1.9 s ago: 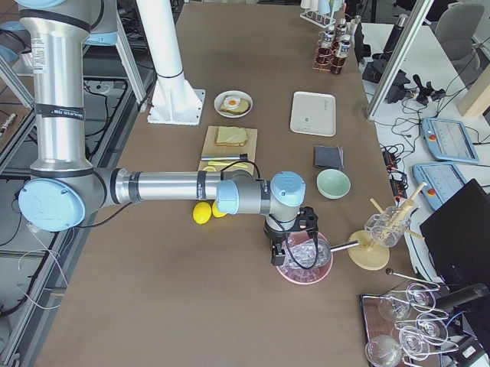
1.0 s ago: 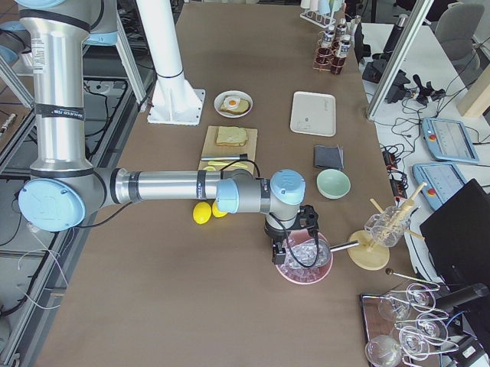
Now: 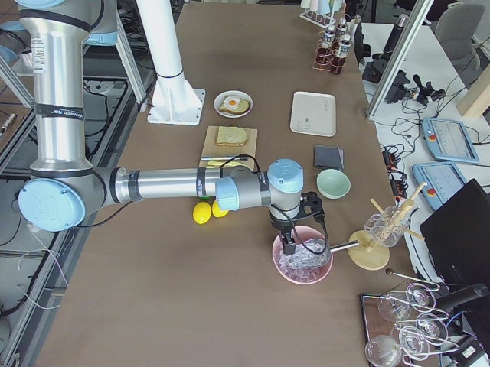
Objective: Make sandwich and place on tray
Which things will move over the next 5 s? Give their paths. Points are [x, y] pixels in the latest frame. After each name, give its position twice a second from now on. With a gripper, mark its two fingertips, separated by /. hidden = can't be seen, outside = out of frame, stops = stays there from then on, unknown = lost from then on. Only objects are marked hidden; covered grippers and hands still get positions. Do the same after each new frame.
robot's left gripper: outside/[271, 3] [282, 0]/[278, 5] [288, 0]/[284, 4] [288, 2]/[283, 5] [288, 19]/[282, 23] [280, 38]/[275, 42] [275, 46]/[270, 51] stops
robot's right gripper: [278, 227]/[286, 252] [277, 222]/[284, 247] [279, 194]/[286, 217] [276, 171]/[280, 193] [269, 150]/[268, 171] [251, 133]/[247, 151] [235, 128]/[230, 144] [227, 129]/[224, 141] [226, 134]/[224, 146] [223, 137]/[221, 148] [222, 139]/[221, 149]

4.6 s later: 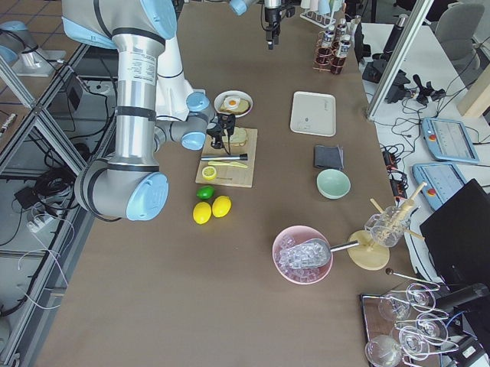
plain bread slice: [231, 136] [231, 136] [231, 136] [231, 136] [233, 128] [235, 120] [234, 110] [233, 99] stops
robot's right gripper: [222, 138]/[221, 149] [222, 139]/[220, 149] [221, 138]/[220, 148] [220, 141]/[220, 145] [221, 135]/[221, 136] [225, 123]/[224, 124] [225, 101]/[225, 102] [220, 97]/[220, 98] [219, 98]/[219, 99] stops

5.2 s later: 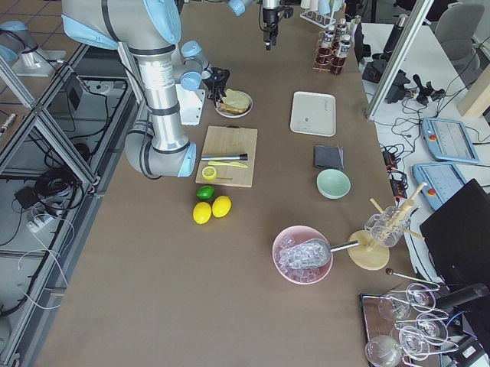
robot's left gripper: [273, 47]/[267, 52] [272, 48]/[267, 52] [266, 53]/[262, 58] [263, 60]/[258, 65] [260, 67]/[255, 72] [254, 73]/[249, 78] [249, 83]/[245, 87] [245, 87]/[243, 89] [237, 91]/[235, 93] stops
robot's right gripper: [224, 98]/[222, 103] [231, 91]/[224, 104] [251, 99]/[244, 112] [267, 119]/[263, 133] [276, 156]/[278, 175] [272, 197]/[279, 221] [259, 215]/[264, 241] [256, 219]/[260, 246] stops

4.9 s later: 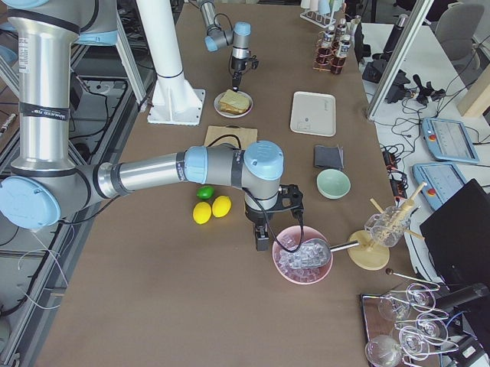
plain bread slice: [235, 100] [235, 100] [235, 100] [241, 99] [262, 97] [284, 95] [303, 96] [320, 102] [321, 108] stops
round white plate: [234, 104] [234, 104] [234, 104] [240, 103] [261, 101] [281, 99] [300, 99] [317, 105] [318, 110] stops
brown-crusted bread slice: [234, 106] [234, 106] [234, 106] [240, 106] [261, 103] [282, 101] [302, 102] [318, 108] [320, 113] stops
robot's left gripper: [234, 93]/[234, 95] [235, 94]/[234, 95] [235, 94]/[235, 95] [237, 93]/[237, 93] [250, 86]/[250, 86] [274, 84]/[274, 84] [298, 88]/[298, 88] [313, 94]/[313, 94] [315, 95]/[315, 96] [315, 94]/[316, 97] [308, 74]/[309, 80]
robot's right gripper: [256, 220]/[260, 247] [256, 220]/[260, 247] [256, 220]/[260, 247] [256, 220]/[260, 247] [255, 222]/[259, 250] [255, 223]/[258, 251] [254, 225]/[257, 252] [253, 226]/[256, 253] stops

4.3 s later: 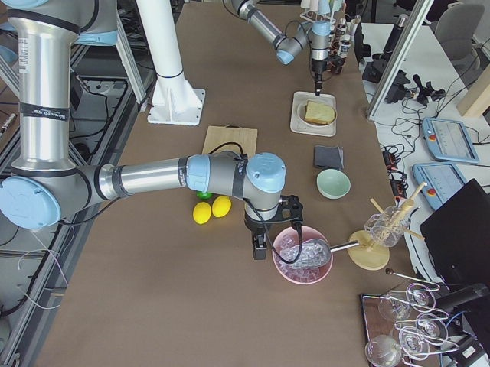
robot's left gripper: [315, 95]/[315, 97] [314, 83]/[315, 89] [295, 56]/[295, 61] [296, 15]/[293, 21] outside outside outside outside outside stops
robot's right gripper: [254, 227]/[257, 255] [253, 229]/[256, 256] [250, 230]/[252, 258] [244, 235]/[244, 263] [243, 236]/[243, 264] [243, 236]/[243, 264] [243, 236]/[243, 264] [243, 236]/[243, 264] [242, 236]/[242, 264] [241, 236]/[241, 264] [248, 244]/[249, 272]

